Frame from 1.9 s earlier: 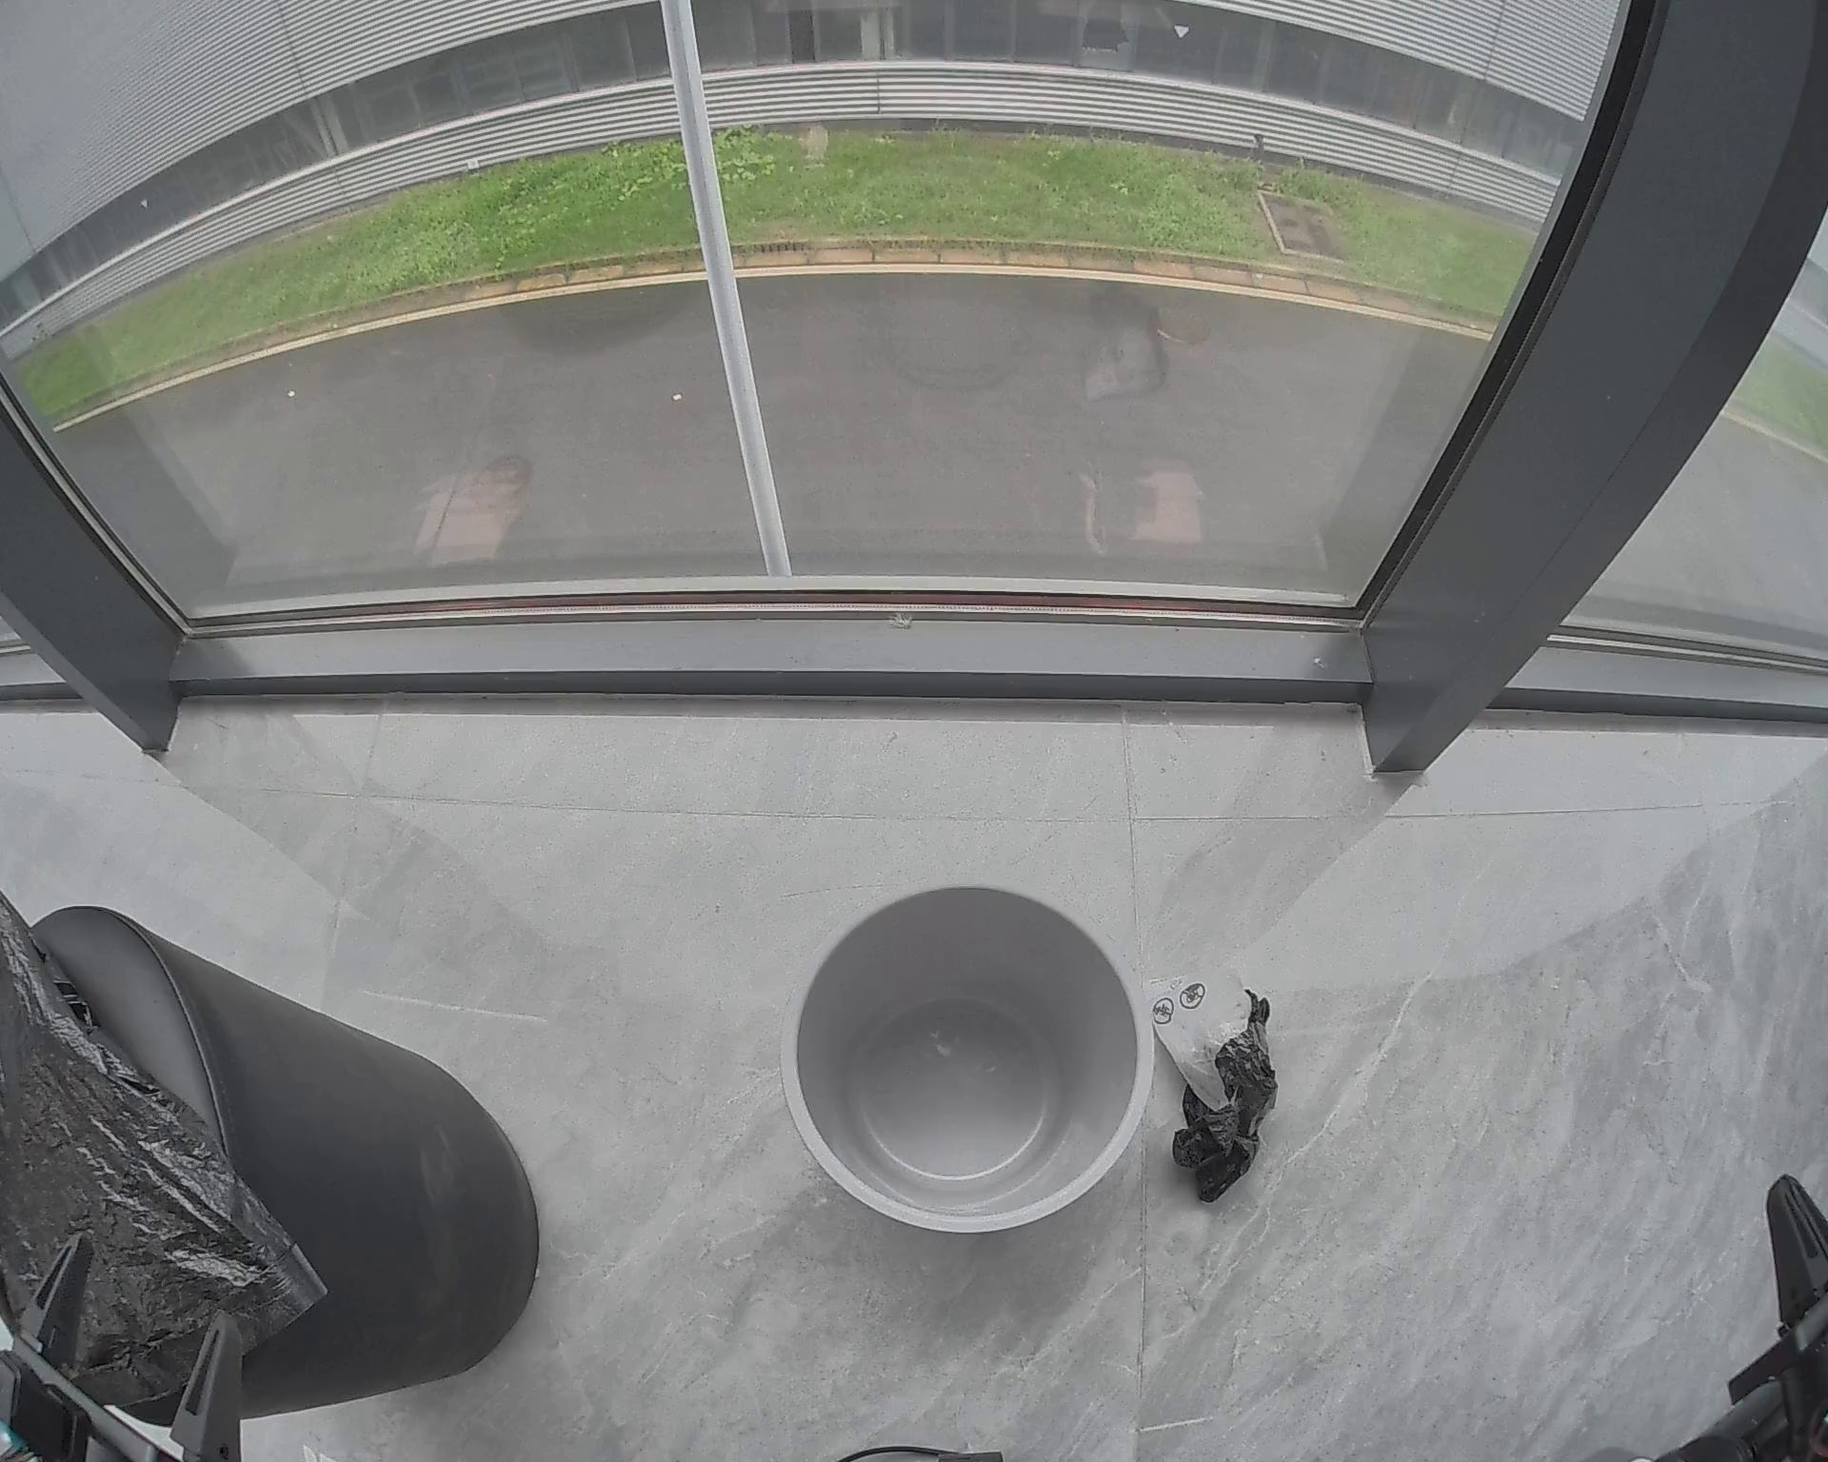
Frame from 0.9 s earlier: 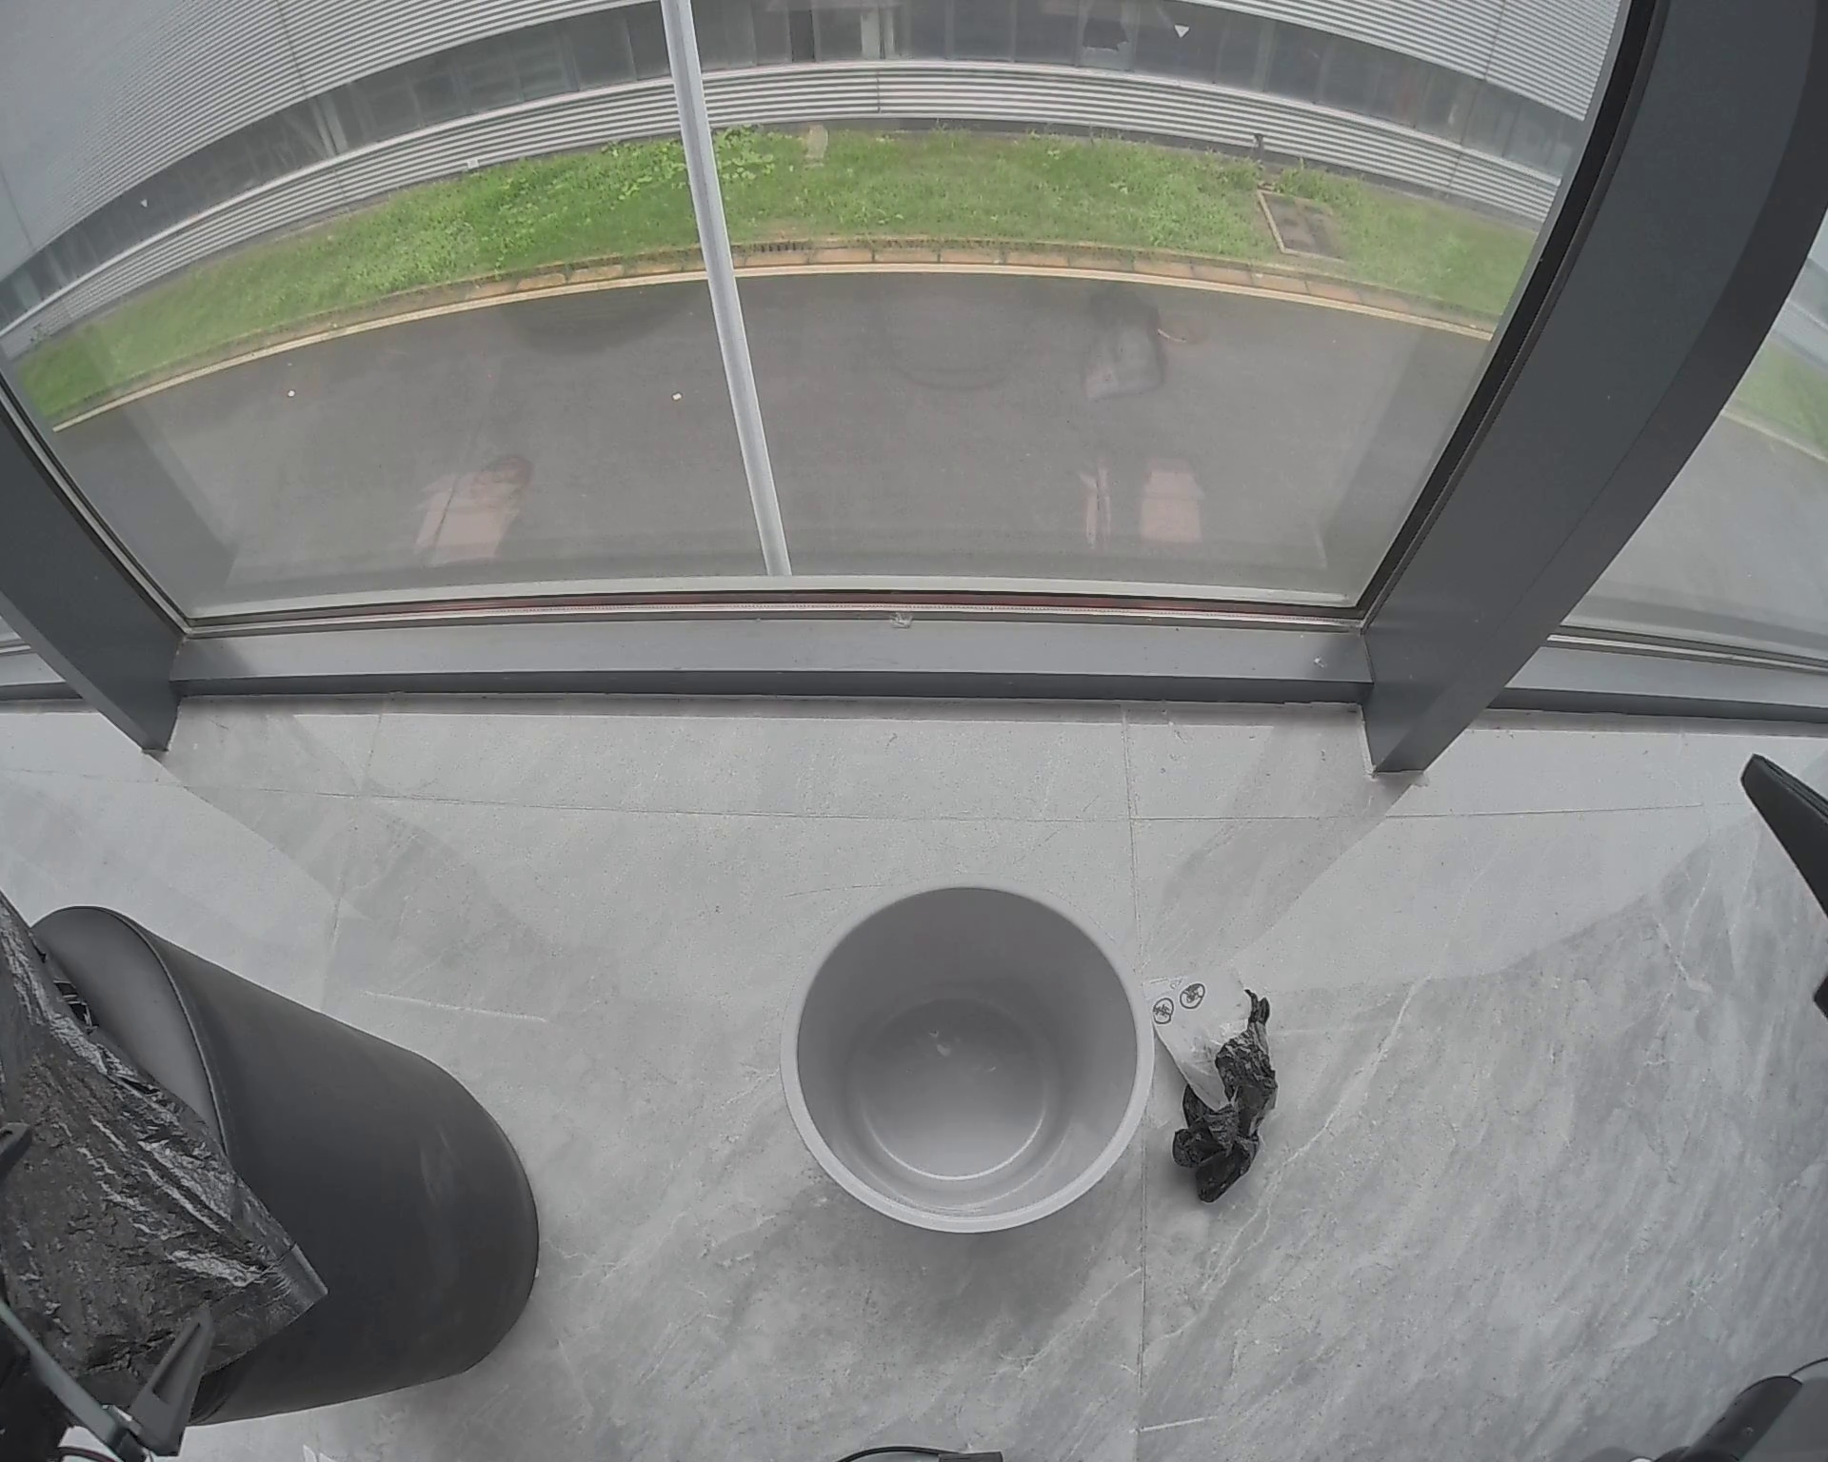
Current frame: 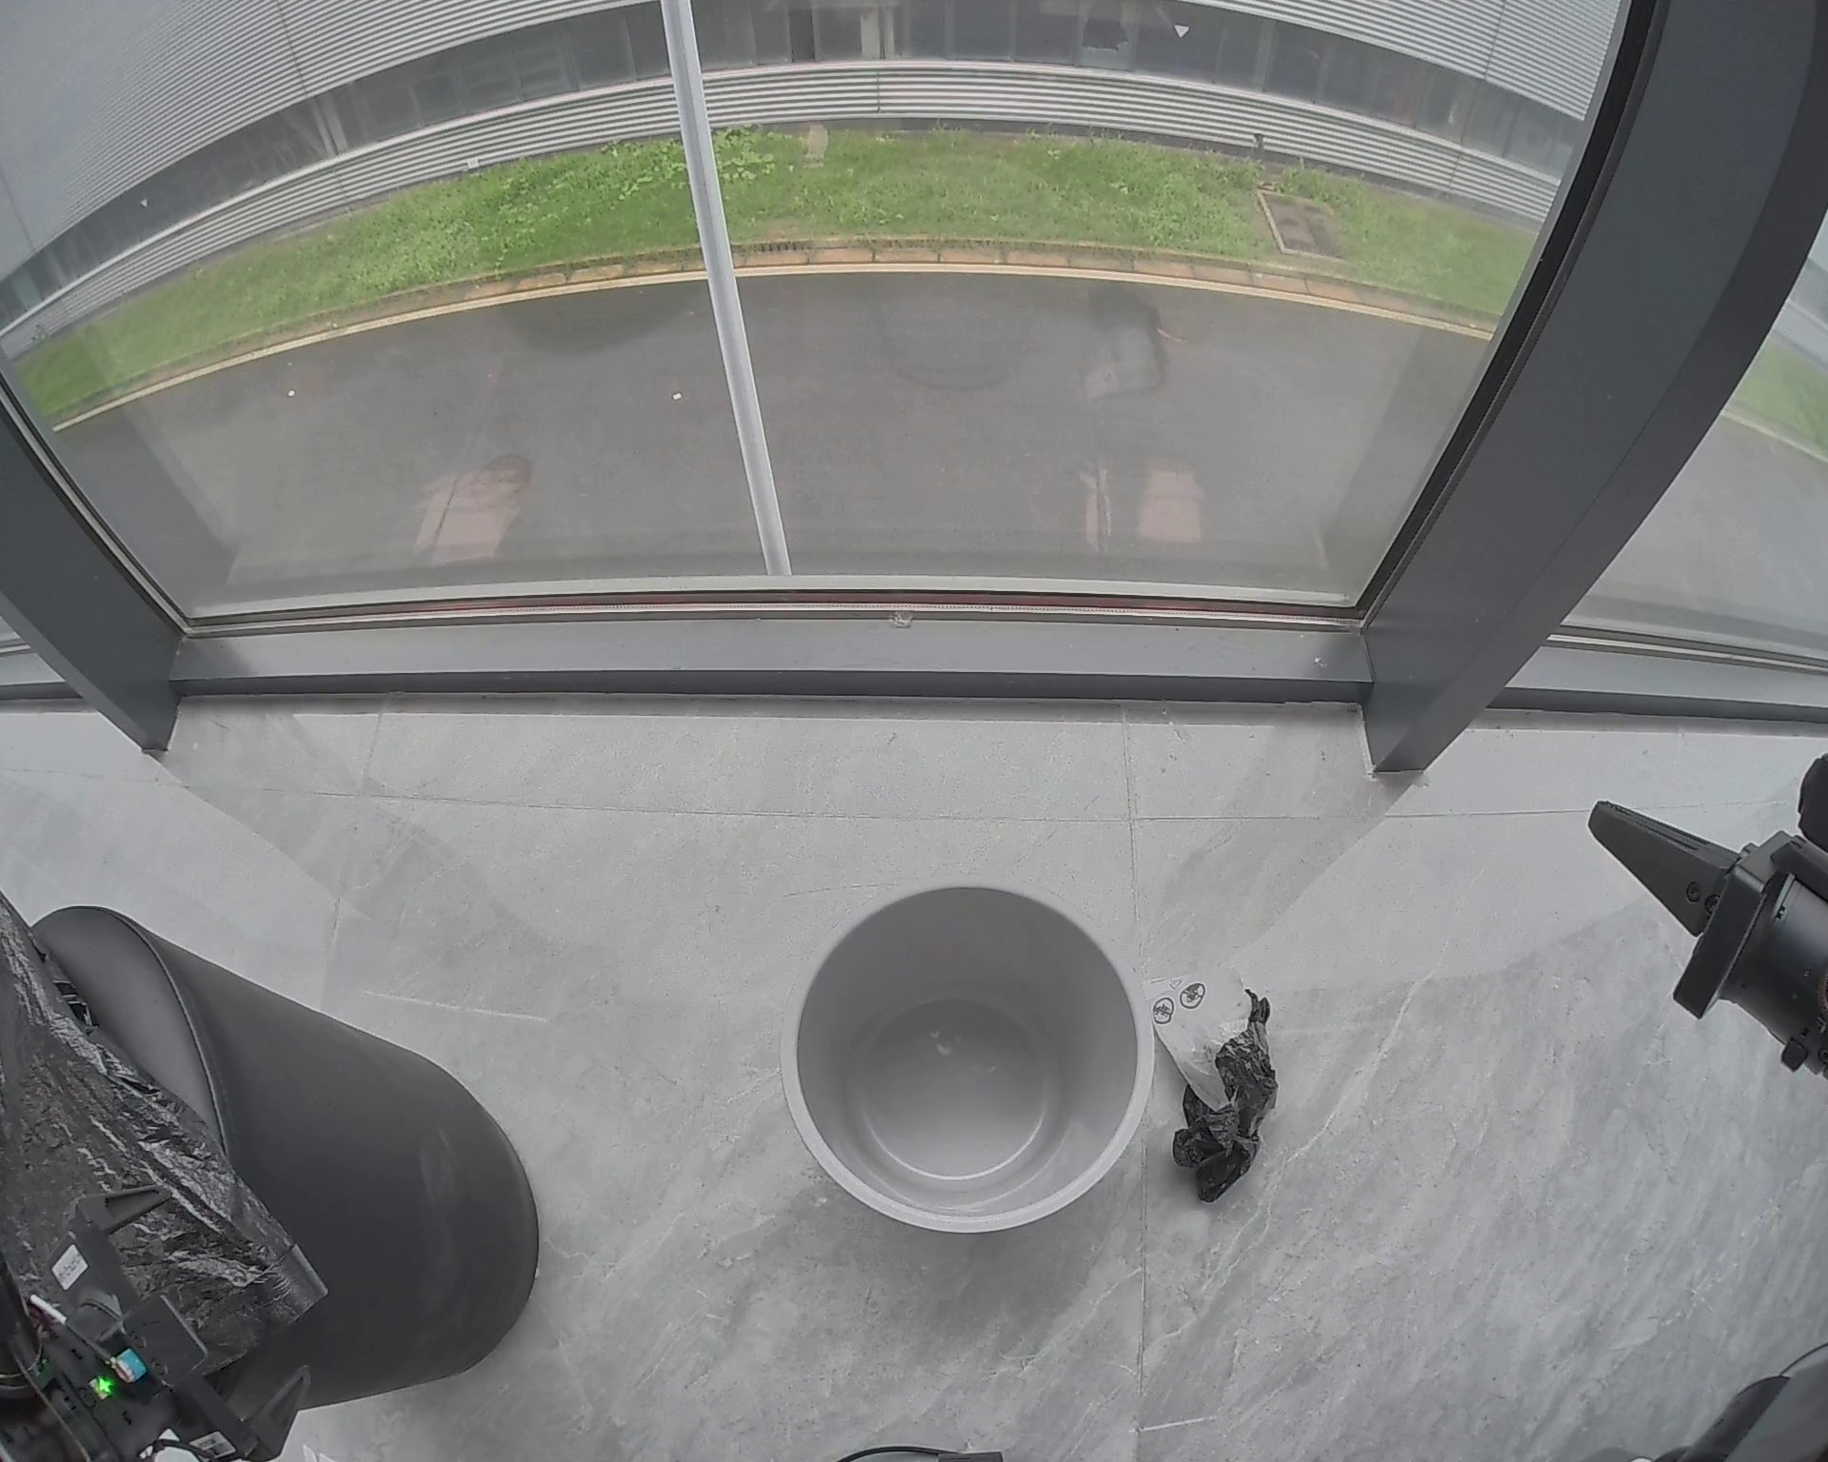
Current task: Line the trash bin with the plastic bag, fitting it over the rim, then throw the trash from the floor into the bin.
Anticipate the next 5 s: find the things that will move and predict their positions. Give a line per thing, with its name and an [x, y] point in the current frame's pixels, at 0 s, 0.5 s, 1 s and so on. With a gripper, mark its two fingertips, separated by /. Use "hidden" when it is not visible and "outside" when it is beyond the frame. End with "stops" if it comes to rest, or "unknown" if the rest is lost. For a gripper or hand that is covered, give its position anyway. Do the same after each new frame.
black plastic trash bag: [109, 1185] [109, 1185] [106, 1183] [103, 1178] [114, 1163] [151, 1129] [240, 1051] [381, 924] [523, 796] [600, 719] [661, 654]
robot's left gripper: [176, 1203]/[304, 1369] [189, 1177]/[312, 1341] [196, 1172]/[291, 1296] [241, 1230]/[245, 1235] [248, 1187]/[253, 1191] [235, 1017]/[238, 1015] [287, 1008]/[283, 1000] [319, 789]/[314, 778] [434, 637]/[429, 623] [570, 463]/[565, 448] [631, 388]/[627, 374]
robot's right gripper: [1602, 813]/[1605, 812] [1599, 817]/[1603, 816] [1595, 822]/[1599, 821] [1595, 822]/[1599, 821] [1597, 822]/[1601, 821] [1594, 834]/[1598, 833] [1584, 862]/[1588, 861] [1529, 916]/[1532, 914] [1342, 839]/[1347, 837] [1109, 868]/[1116, 865] [944, 996]/[1054, 927]

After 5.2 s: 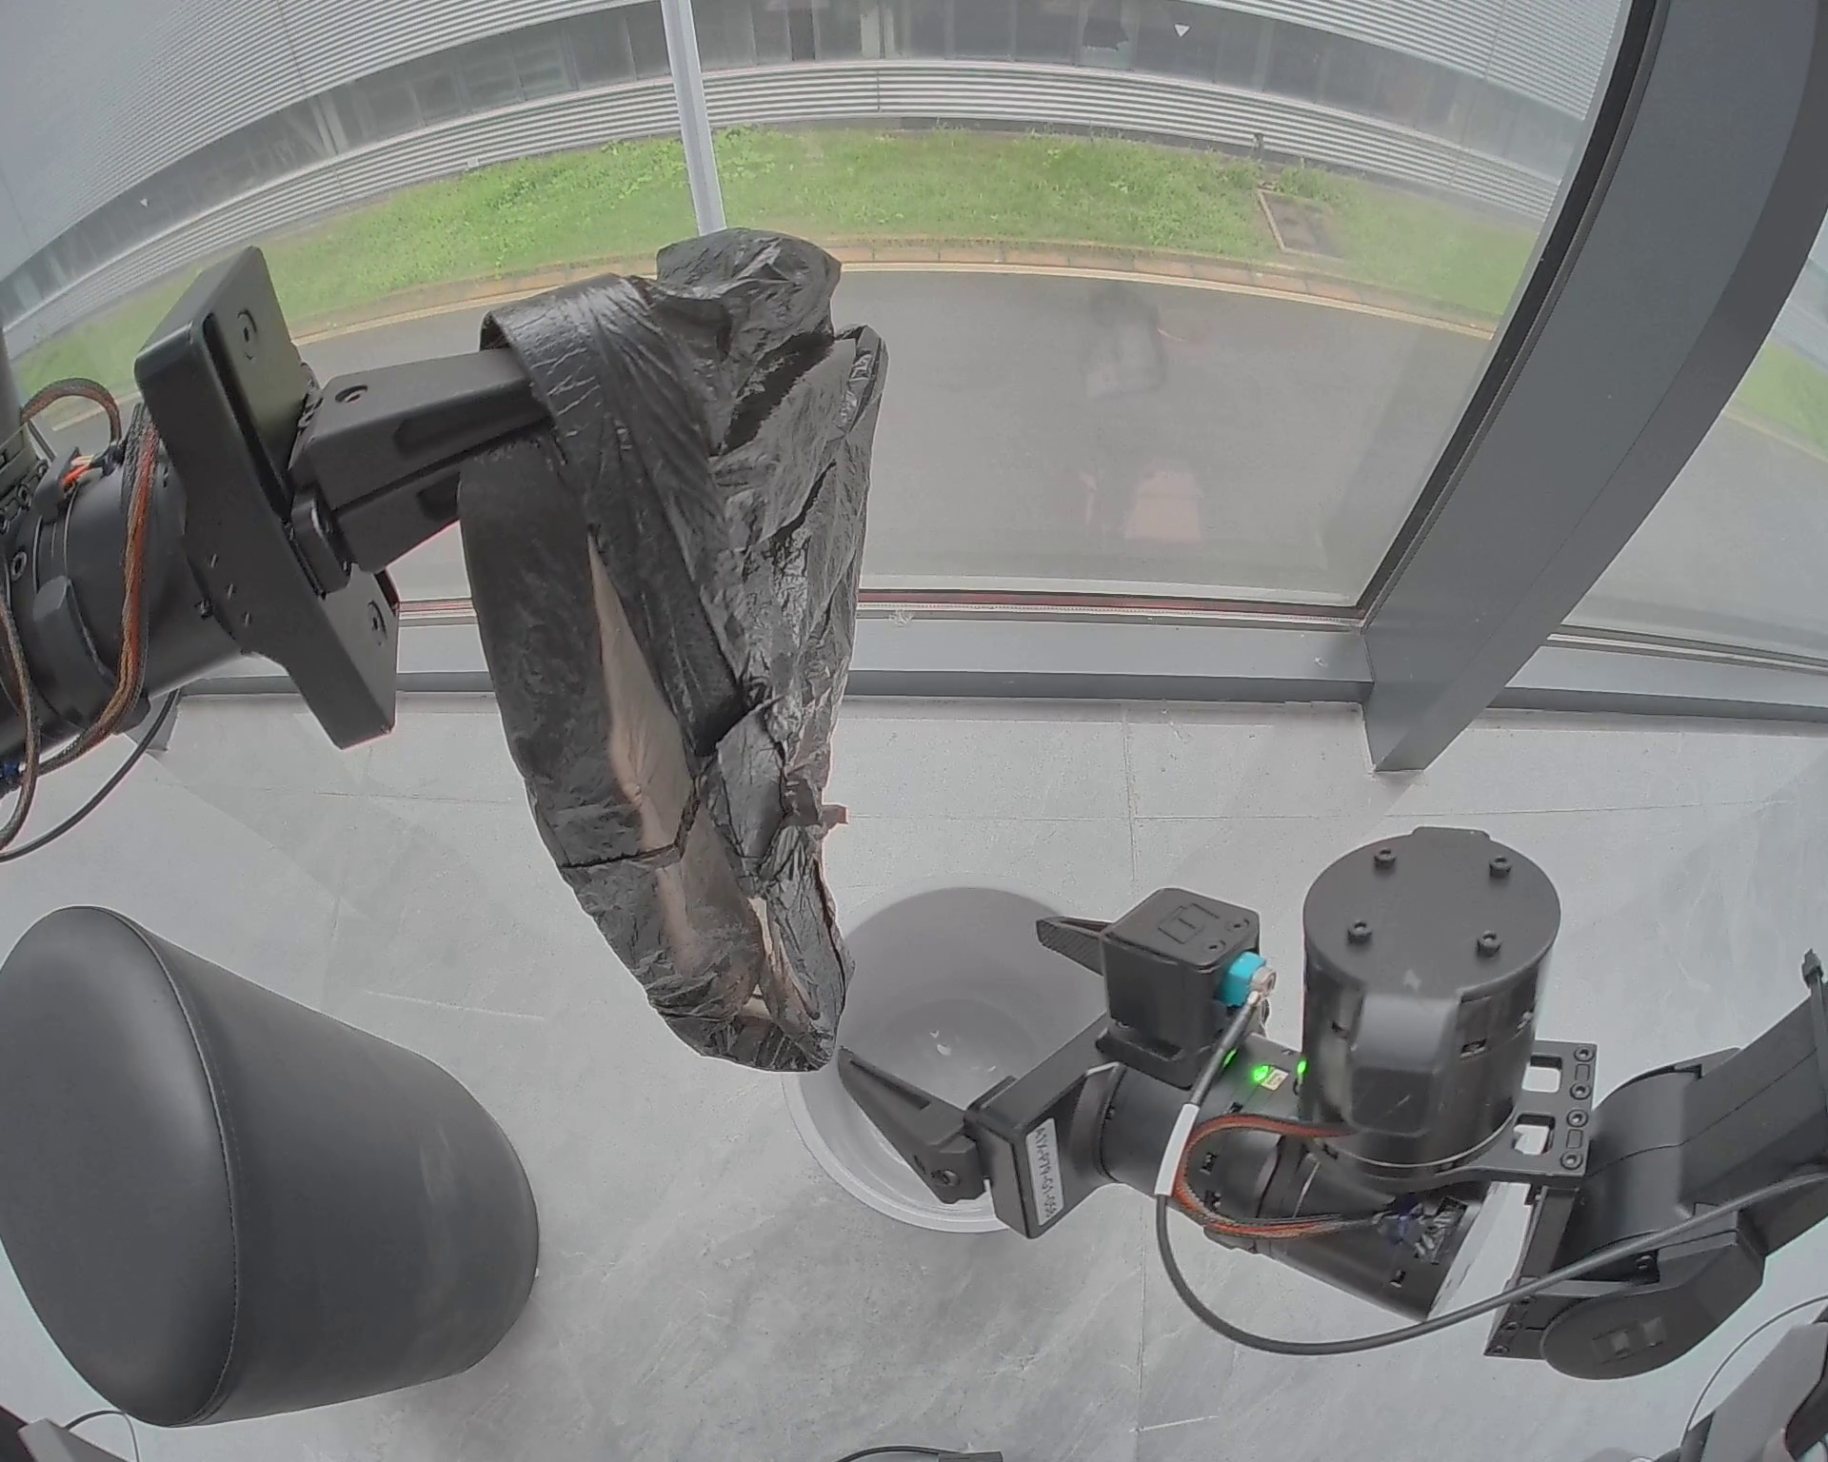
black plastic trash bag: [685, 628] [703, 628] [695, 600] [688, 571] [699, 669] [756, 792] [845, 958] [907, 1116] [940, 1182] [957, 1161] [948, 1117]
robot's left gripper: [651, 383]/[648, 369] [676, 383]/[674, 368] [655, 369]/[652, 354] [649, 367]/[646, 353] [653, 436]/[651, 422] [656, 767]/[655, 758] [761, 933]/[764, 928] [838, 1142]/[842, 1139] [841, 1186]/[846, 1184] [880, 1175]/[884, 1172] [872, 1130]/[876, 1127]
robot's right gripper: [852, 1056]/[1042, 933] [769, 997]/[954, 885] [747, 971]/[915, 869] [793, 960]/[837, 932] [856, 966]/[863, 962] [1020, 922]/[1028, 919] [1094, 1005]/[1102, 1003] [1071, 1142]/[1078, 1139] [1122, 1154]/[1129, 1151] [1131, 1118]/[1138, 1116] [1069, 1057]/[1075, 1055]

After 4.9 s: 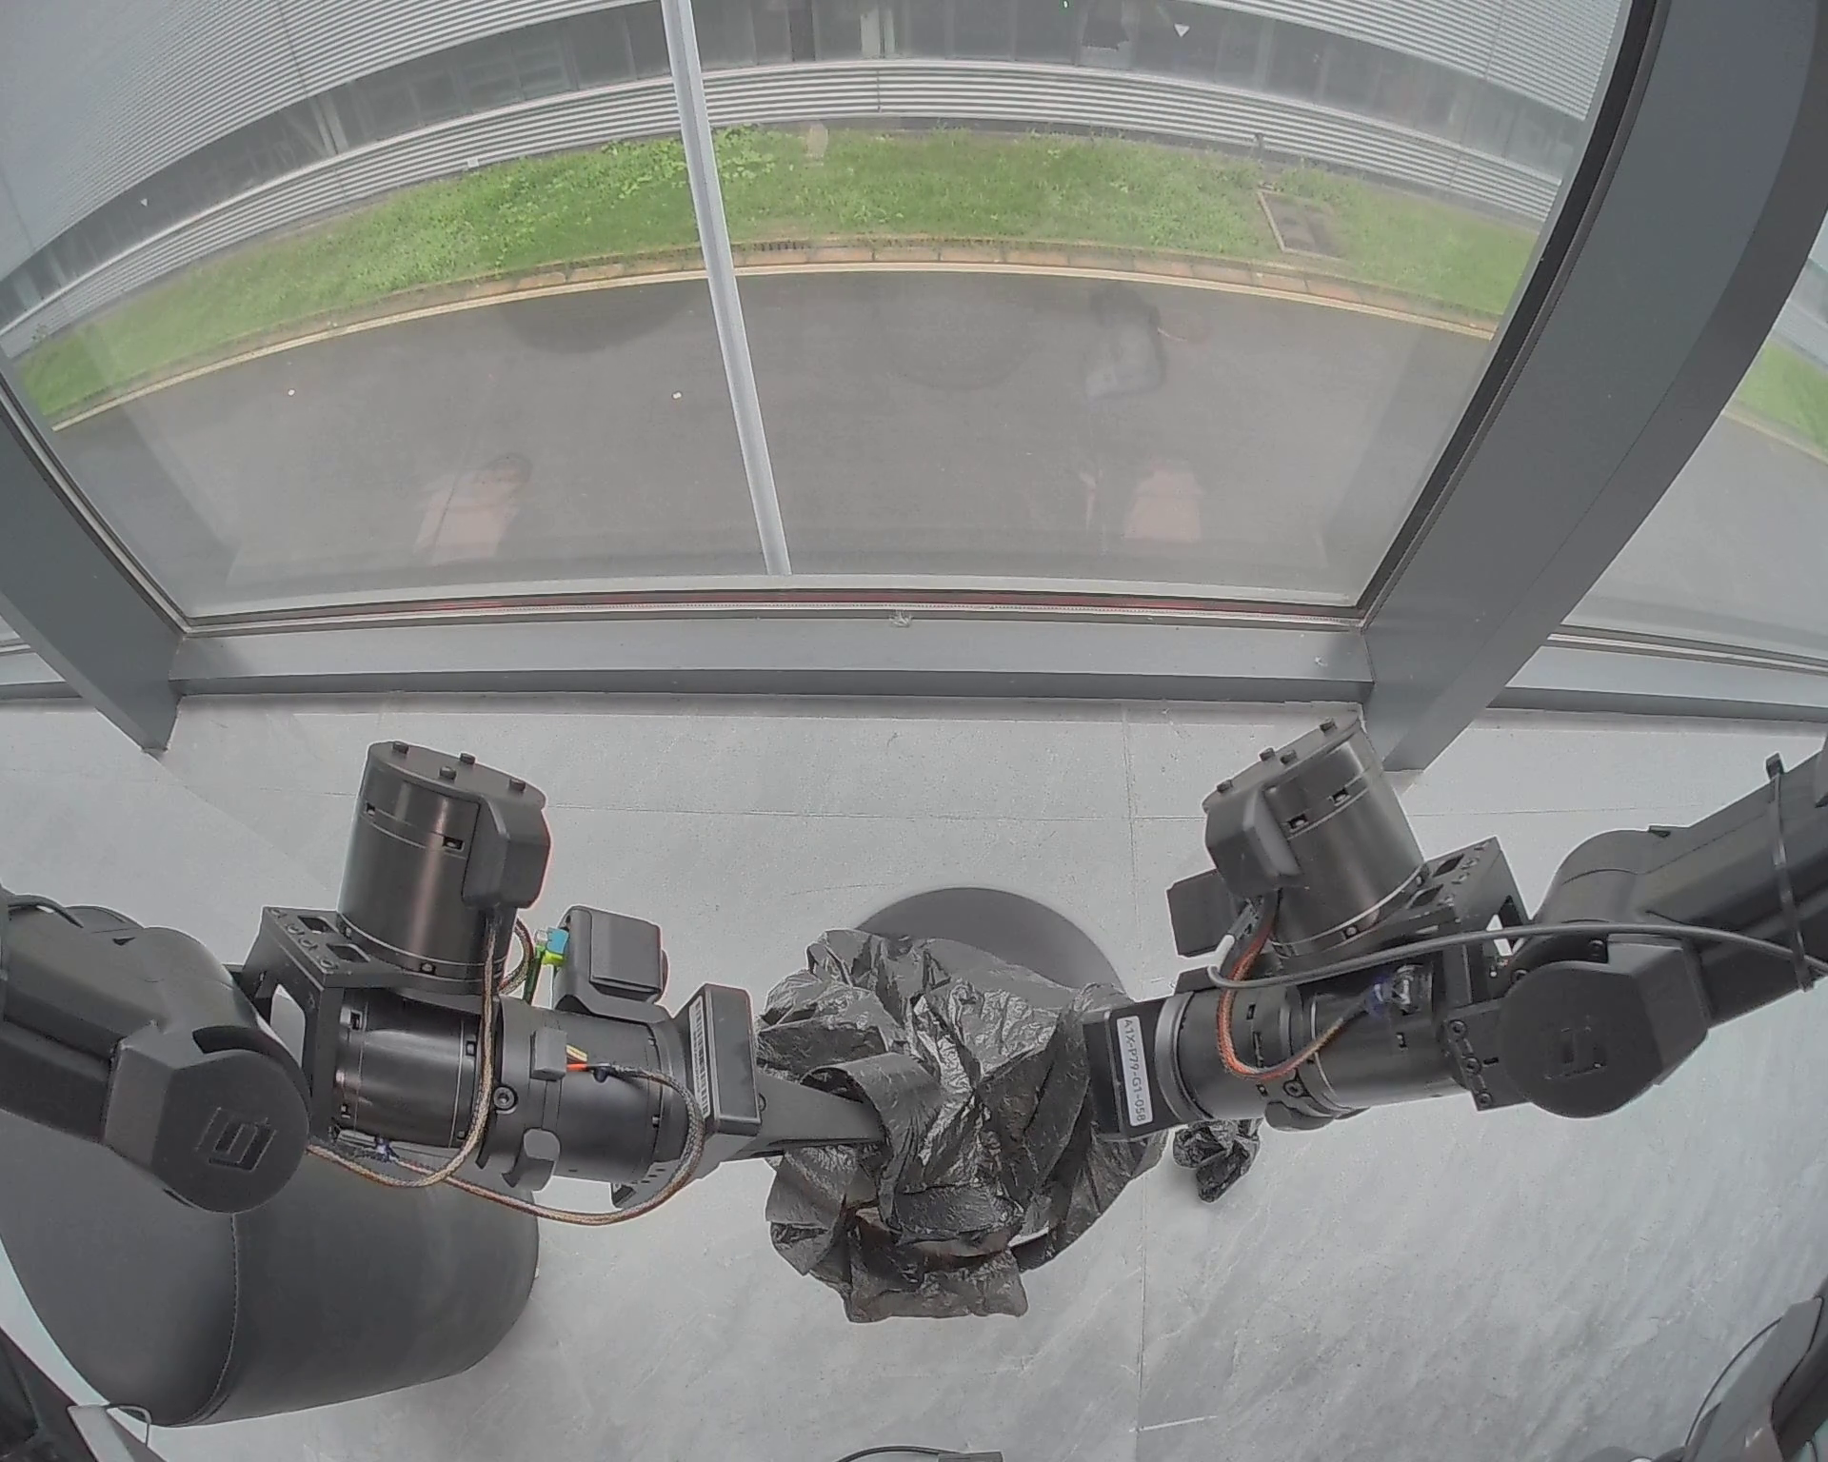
robot's left gripper: [880, 1136]/[885, 1133] [870, 1131]/[874, 1128] [860, 1202]/[864, 1199] [849, 1156]/[852, 1153] [842, 1154]/[845, 1151] [842, 1180]/[845, 1177] [843, 1187]/[846, 1184] [855, 1163]/[858, 1160] [845, 1132]/[848, 1128] [827, 1105]/[830, 1102] [829, 1099]/[832, 1096]
robot's right gripper: [1078, 1066]/[1085, 1064] [1074, 1054]/[1080, 1053] [1088, 1106]/[1094, 1104] [1079, 1053]/[1085, 1052] [1083, 1024]/[1088, 1023] [1121, 1114]/[1126, 1113] [1156, 1158]/[1162, 1157] [1167, 1142]/[1172, 1141] [1188, 1139]/[1193, 1138] [1186, 1134]/[1191, 1133] [1135, 1121]/[1262, 1088]

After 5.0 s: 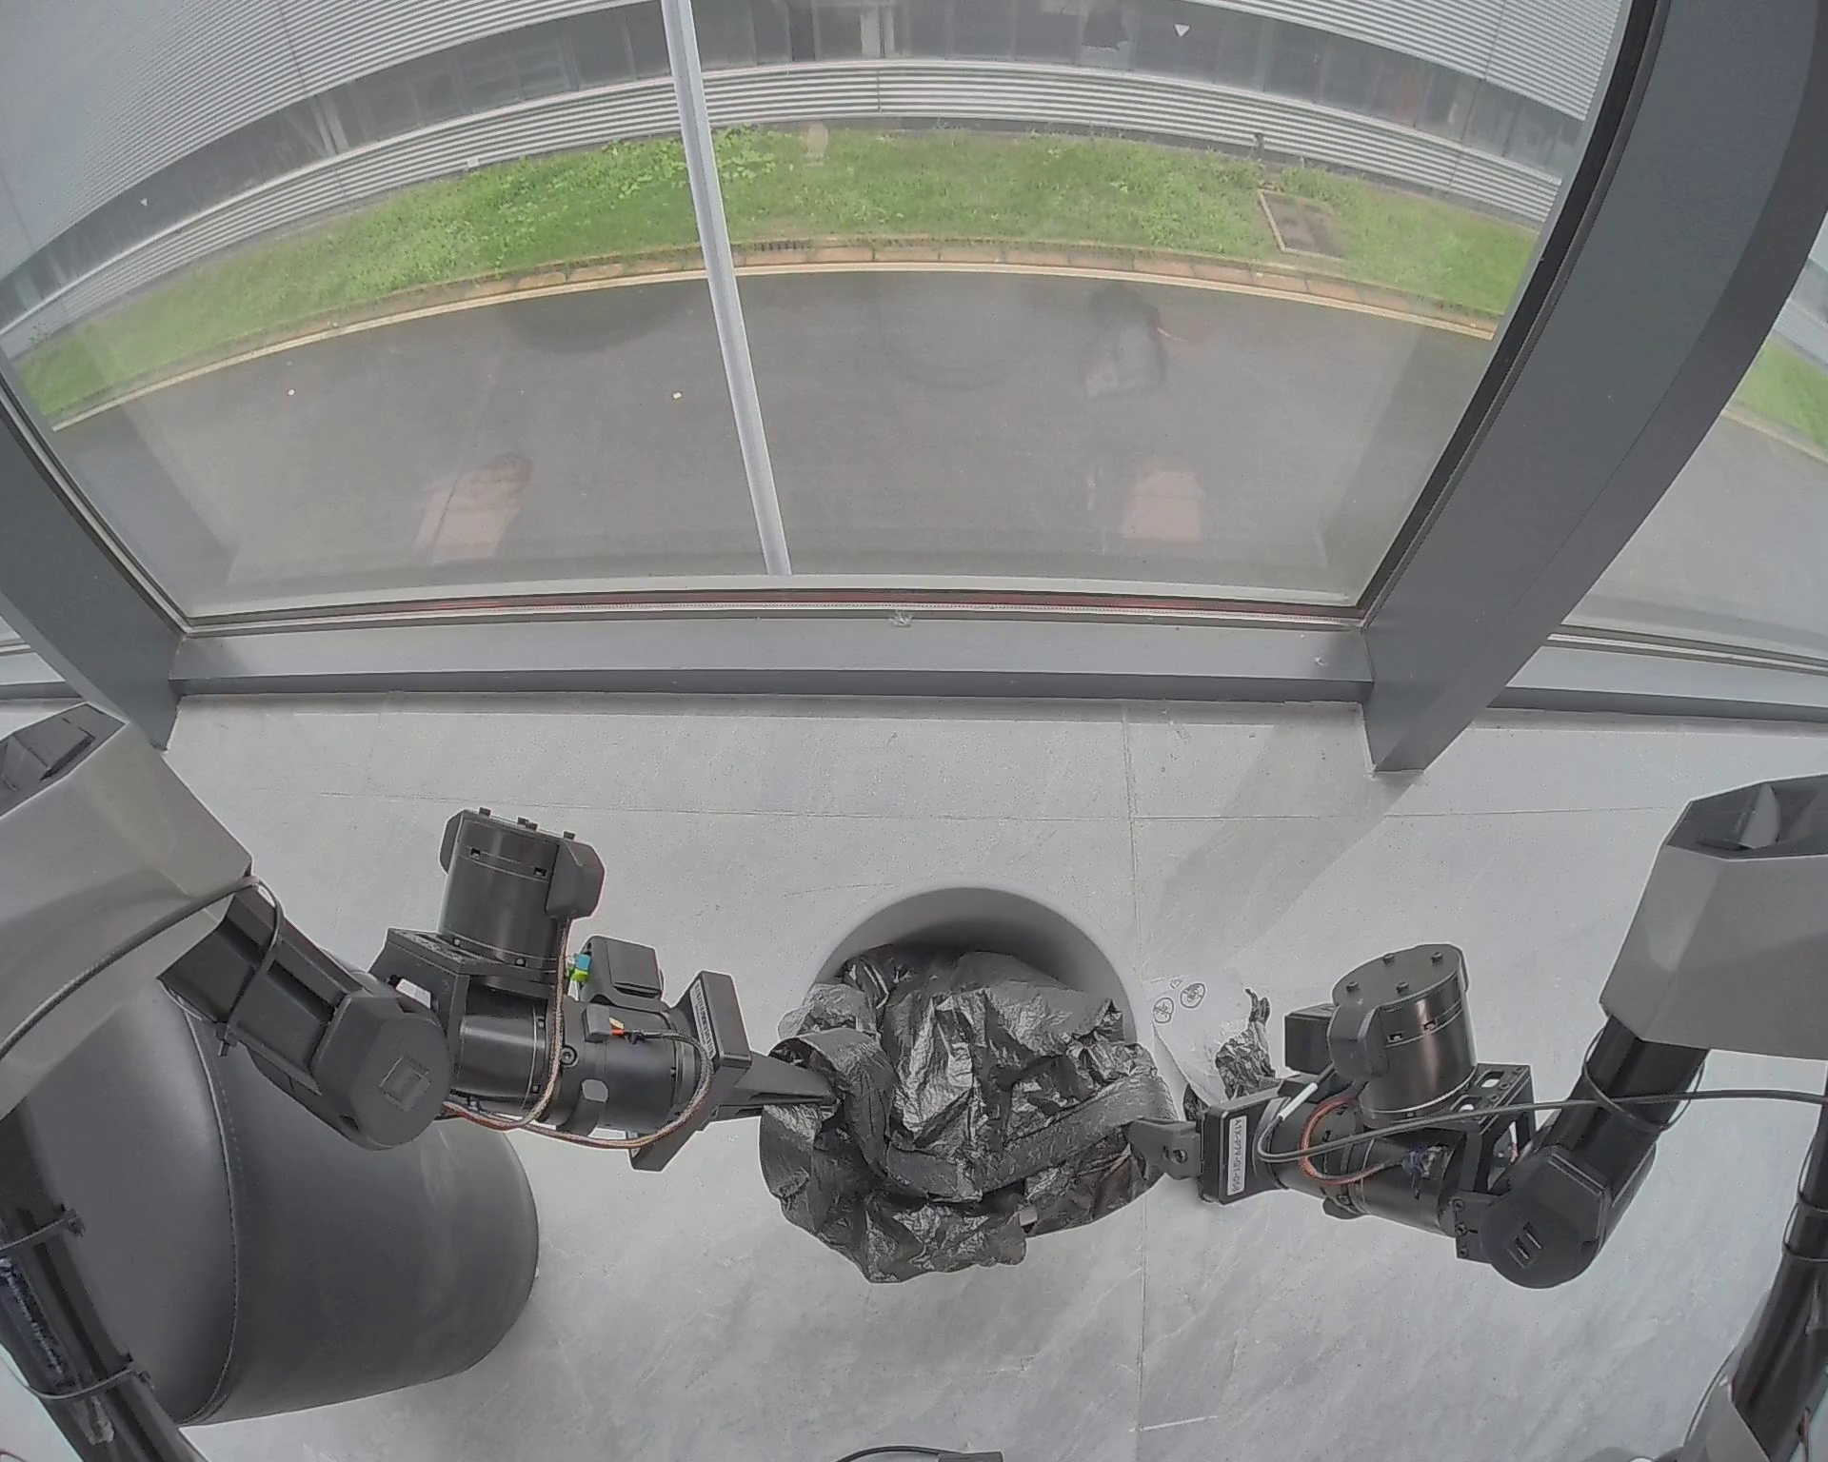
robot's left gripper: [829, 1099]/[832, 1096] [827, 1096]/[830, 1093] [824, 1087]/[827, 1084] [823, 1083]/[825, 1080] [823, 1083]/[826, 1080] [824, 1081]/[826, 1077] [824, 1081]/[827, 1077] [824, 1073]/[828, 1070] [800, 1041]/[803, 1038] [798, 1011]/[801, 1008] [798, 1015]/[801, 1011]
robot's right gripper: [1135, 1121]/[1262, 1088] [1066, 1130]/[1206, 1051] [954, 1131]/[1101, 1031] [912, 1187]/[1046, 1084] [898, 1161]/[1028, 1063] [907, 1109]/[1042, 1019] [940, 1059]/[1080, 968] [1005, 971]/[1151, 884] [1056, 895]/[1206, 818] [1085, 881]/[1233, 811] [1016, 976]/[1174, 895]

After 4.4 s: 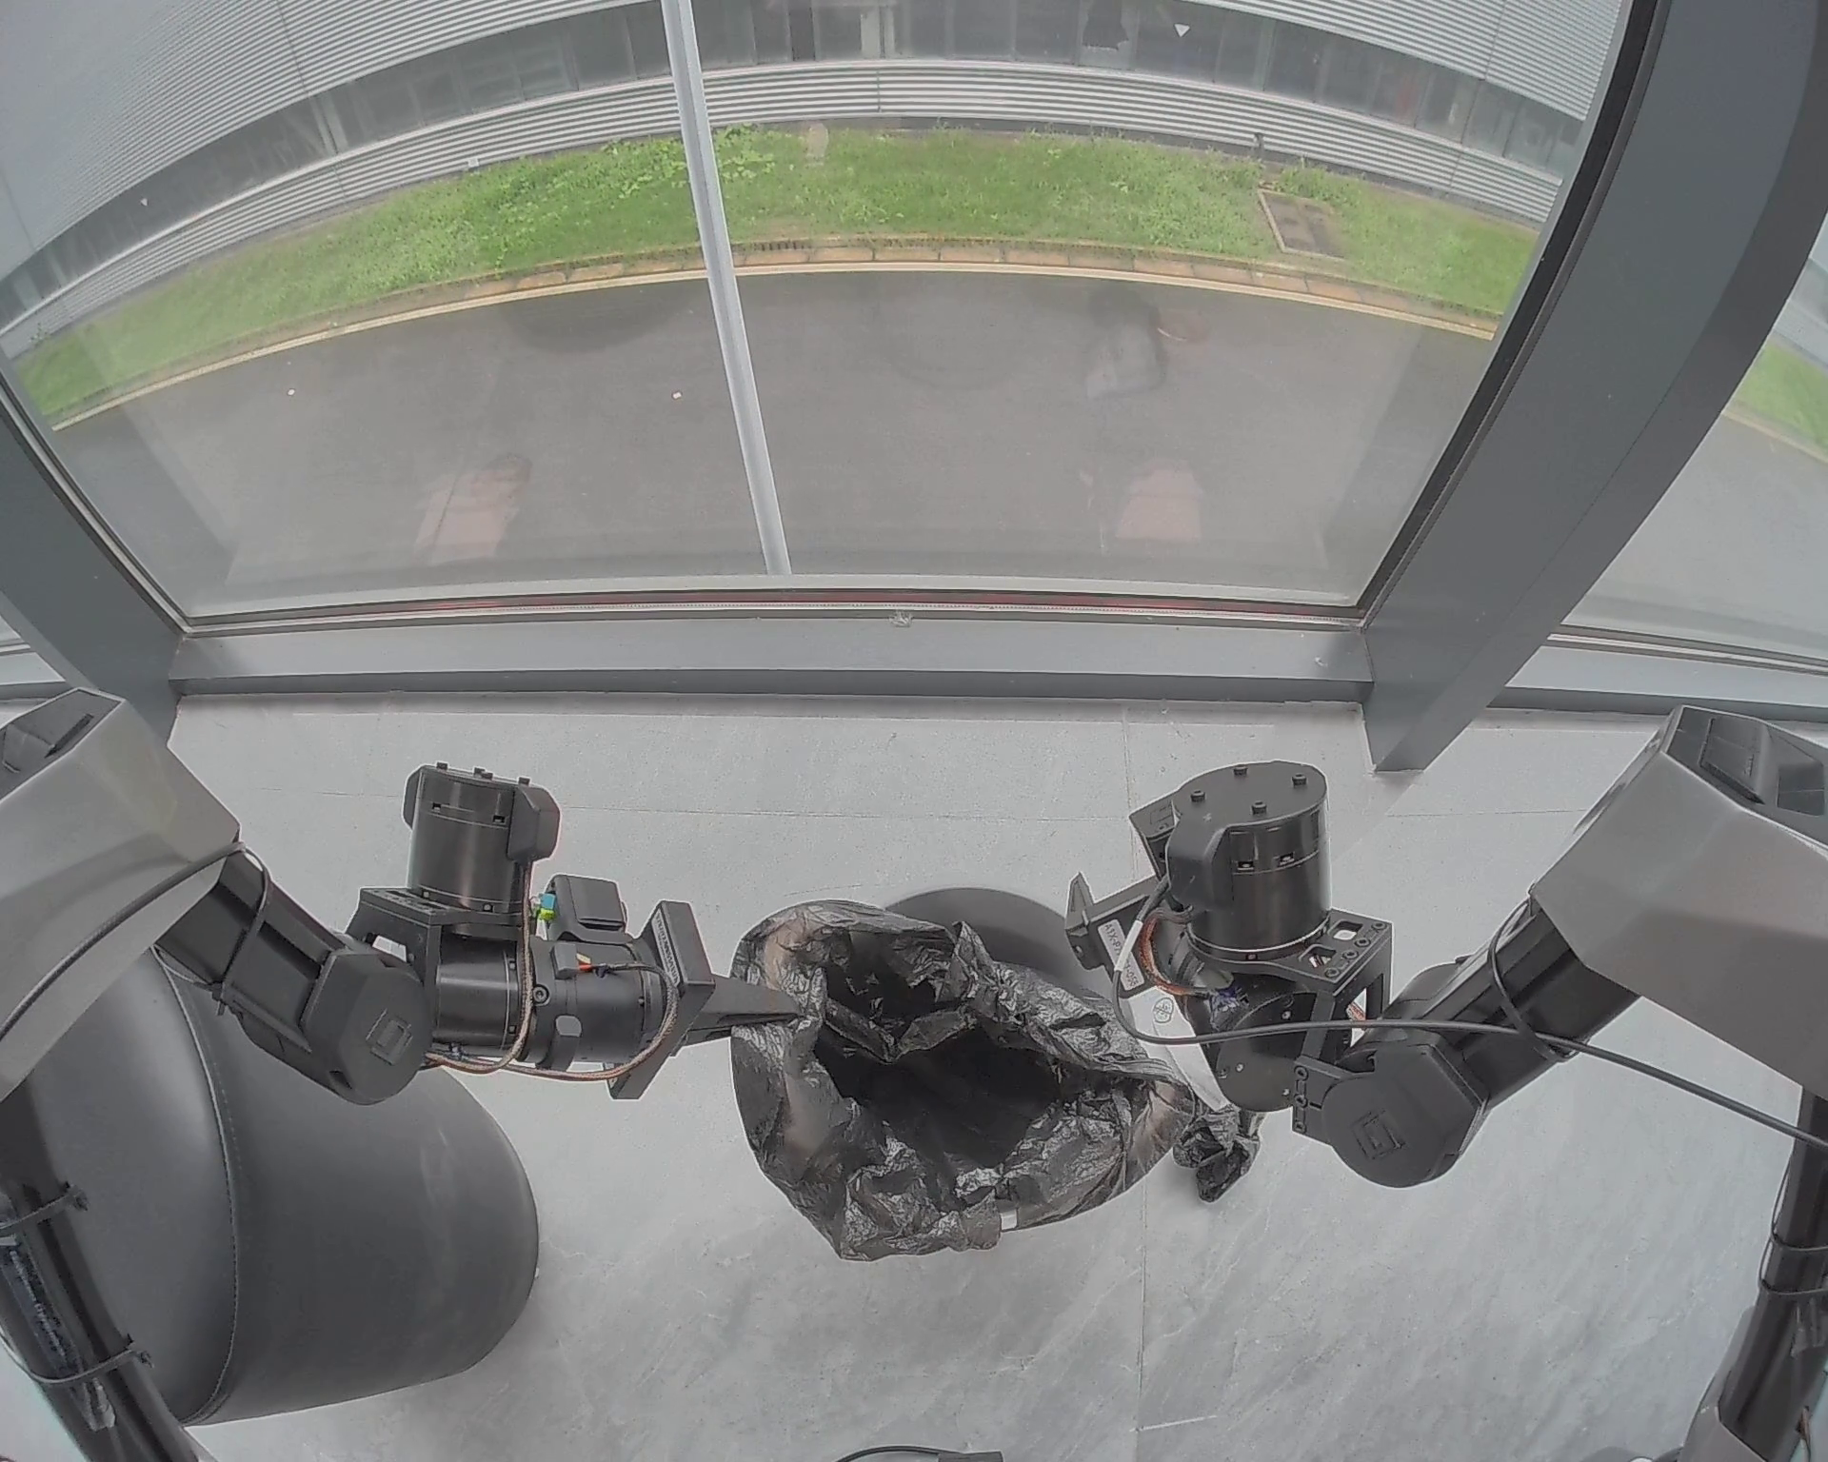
black plastic trash bag: [945, 1085] [943, 1084] [941, 1083] [943, 1074] [951, 1059] [954, 1048] stops
robot's left gripper: [795, 1016]/[798, 1012] [798, 1014]/[801, 1011] [797, 1013]/[800, 1010] [797, 1013]/[800, 1010] [797, 1009]/[799, 1006] [794, 976]/[796, 973] [775, 995]/[778, 993] [764, 1009]/[816, 958] [710, 1034]/[792, 968] [638, 997]/[736, 964] [660, 972]/[757, 944]
robot's right gripper: [1087, 880]/[1235, 810] [1029, 949]/[1187, 872] [998, 1034]/[1151, 952] [1017, 994]/[1156, 921] [1055, 881]/[1195, 815] [1076, 862]/[1213, 802] [1082, 867]/[1218, 808] [1078, 856]/[1215, 799] [1067, 841]/[1204, 787] stops

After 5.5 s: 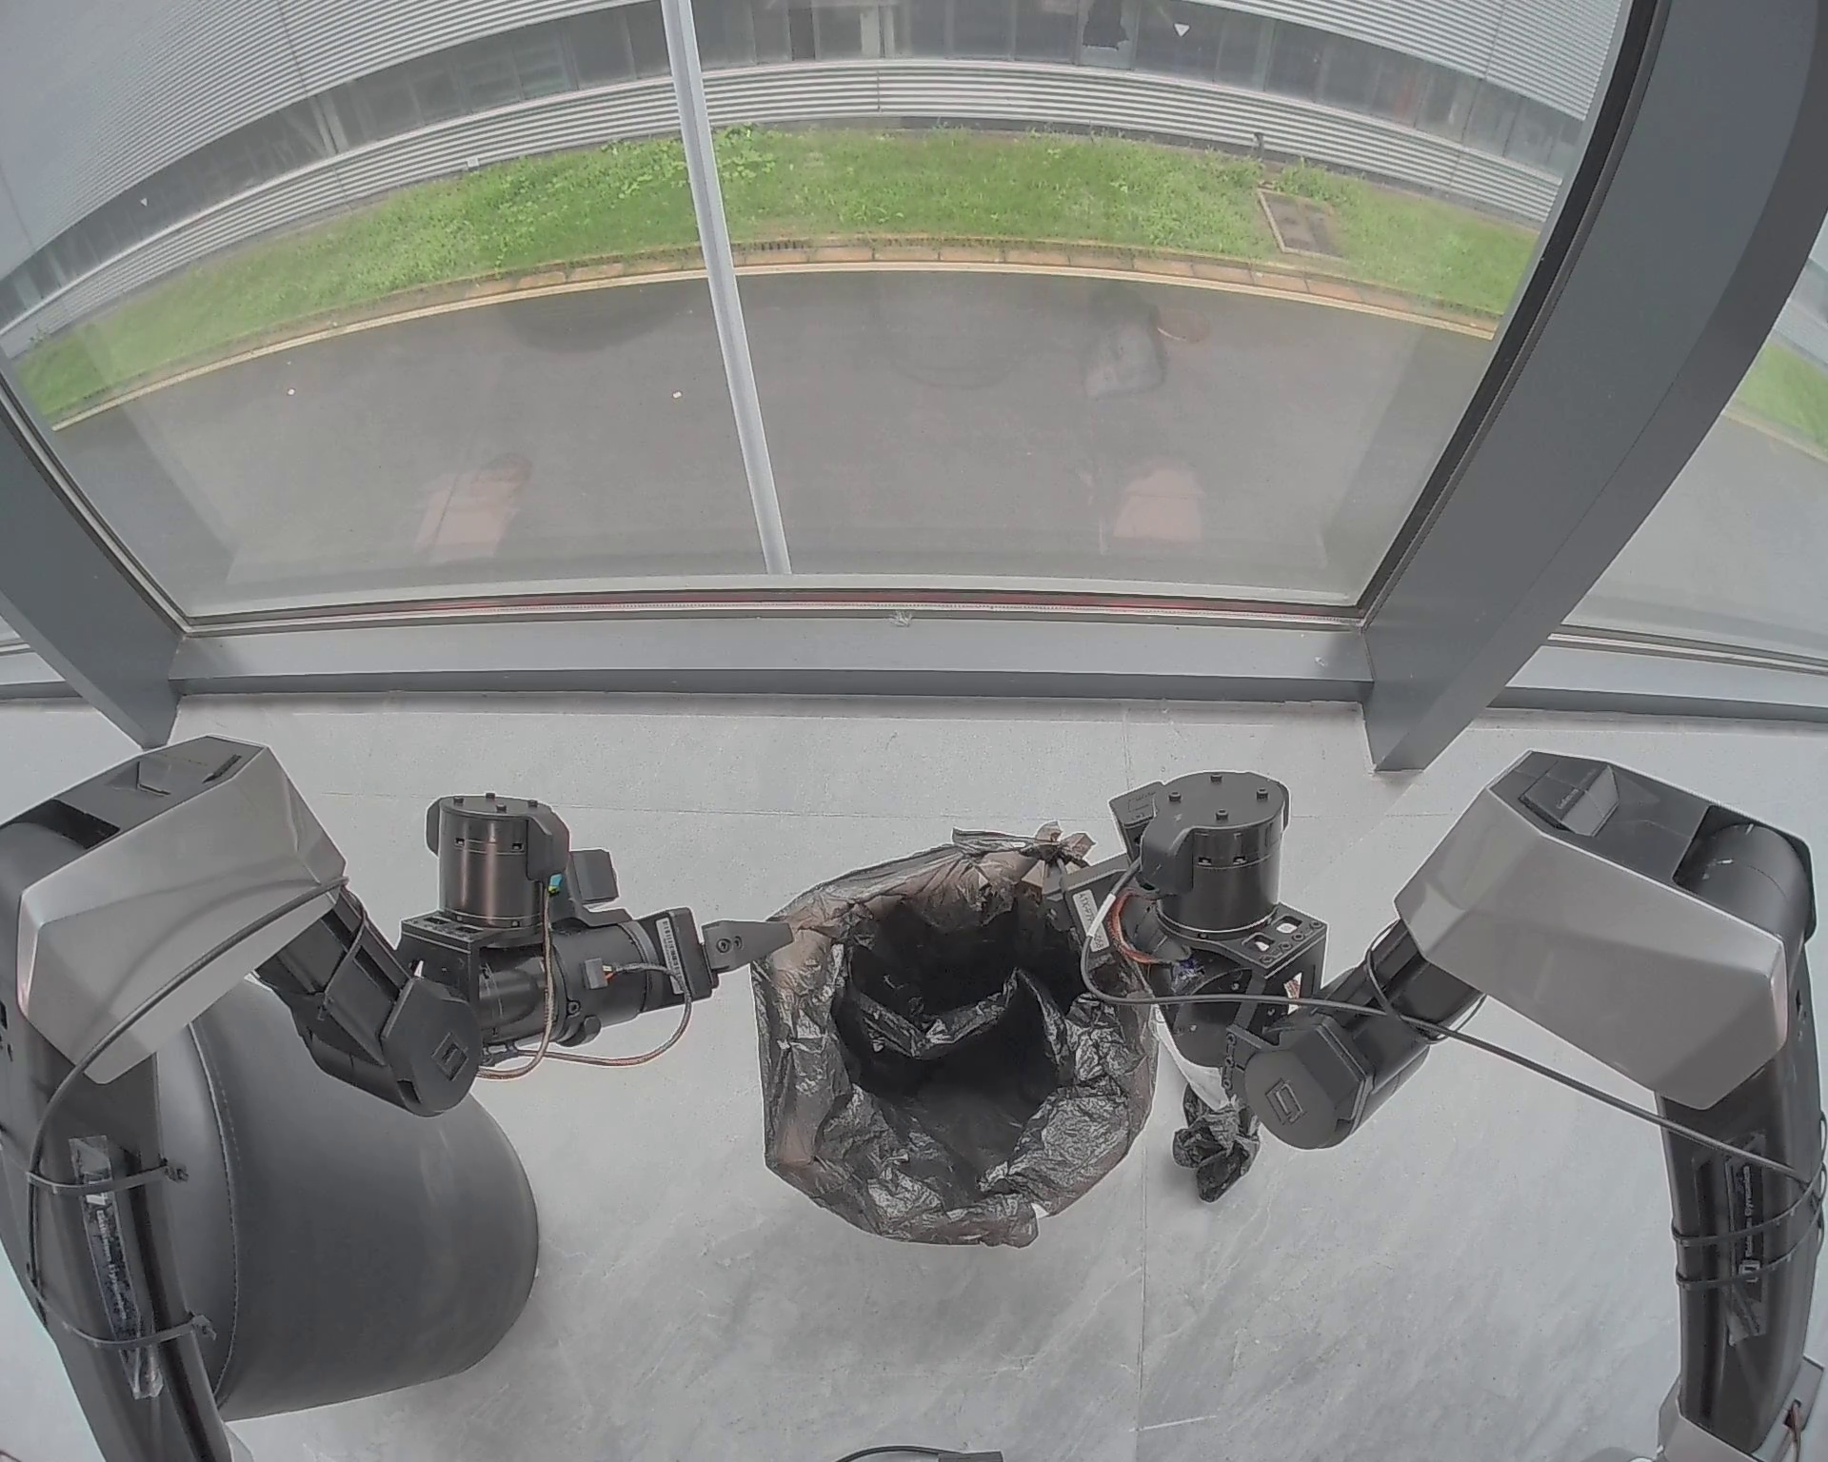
black plastic trash bag: [960, 1037] [962, 1035] [962, 1035] [960, 1039] [964, 1060] [961, 1072] stops
robot's left gripper: [690, 965]/[789, 938] [692, 953]/[793, 925] [692, 962]/[794, 935] [696, 984]/[797, 957] [708, 1015]/[809, 990] [698, 1036]/[801, 1011] [697, 1041]/[801, 1017] [689, 1042]/[796, 1012] [690, 1043]/[806, 1015] [680, 1053]/[800, 1026] [705, 1112]/[833, 1085]
robot's right gripper: [1061, 850]/[1197, 797] [1058, 846]/[1194, 795] [1050, 827]/[1186, 780] [1062, 839]/[1192, 795] [1063, 856]/[1190, 813] [1068, 863]/[1195, 819] [1080, 871]/[1205, 828] [1076, 865]/[1204, 821] [1066, 859]/[1201, 808] [1066, 913]/[1197, 847] [1073, 906]/[1216, 855]

